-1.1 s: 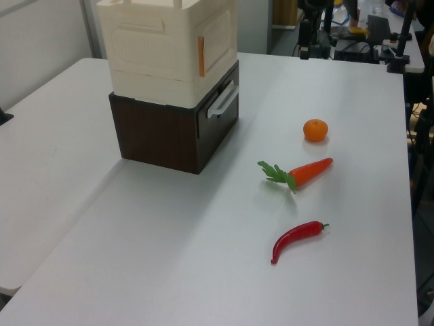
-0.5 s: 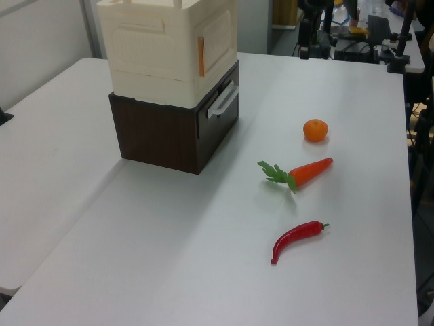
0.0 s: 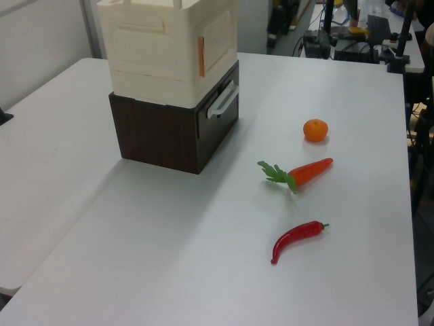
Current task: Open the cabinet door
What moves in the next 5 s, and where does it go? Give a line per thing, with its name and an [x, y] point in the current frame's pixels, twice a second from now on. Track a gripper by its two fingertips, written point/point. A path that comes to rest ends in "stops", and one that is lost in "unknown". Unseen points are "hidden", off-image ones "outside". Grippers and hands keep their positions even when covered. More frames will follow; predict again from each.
cream cabinet door with orange handle: [216, 41] [216, 41] [216, 41] [216, 41] [216, 41] [217, 41] [221, 41] [227, 42] [230, 42] [232, 42] [245, 40]
gripper: [281, 36]/[270, 48] [229, 50]/[214, 59] [216, 43]/[203, 55] [207, 52]/[202, 58] [207, 54]/[202, 60] [205, 60]/[203, 63] [212, 61]/[210, 63] [234, 56]/[227, 65] [246, 15]/[231, 30] [220, 13]/[206, 26] [229, 27]/[215, 41]

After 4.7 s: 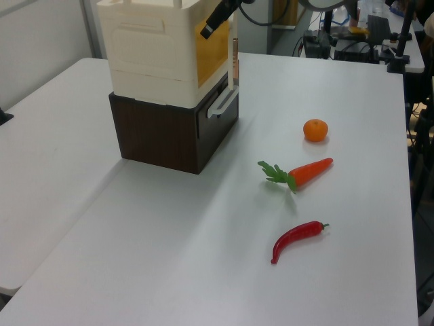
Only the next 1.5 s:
cream cabinet door with orange handle: [233, 42] [255, 39] [273, 32] [276, 25]
gripper: [218, 21]/[204, 35] [246, 24]/[232, 40] [273, 29]/[262, 48] [285, 49]/[275, 64]

